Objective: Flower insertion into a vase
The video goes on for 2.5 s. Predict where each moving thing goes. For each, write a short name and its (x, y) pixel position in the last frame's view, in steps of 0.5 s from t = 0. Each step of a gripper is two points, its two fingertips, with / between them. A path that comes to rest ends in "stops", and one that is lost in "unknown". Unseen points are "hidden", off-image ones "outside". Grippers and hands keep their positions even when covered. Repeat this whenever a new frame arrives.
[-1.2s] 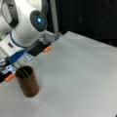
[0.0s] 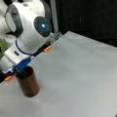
red tulip with green stem: (7, 49) (12, 52) (13, 52) (13, 52) stops
gripper: (14, 60)/(14, 60) (19, 65)/(19, 64) (20, 68)/(26, 62) (21, 65)/(32, 55) (32, 57)/(43, 48) (45, 51)/(56, 41)

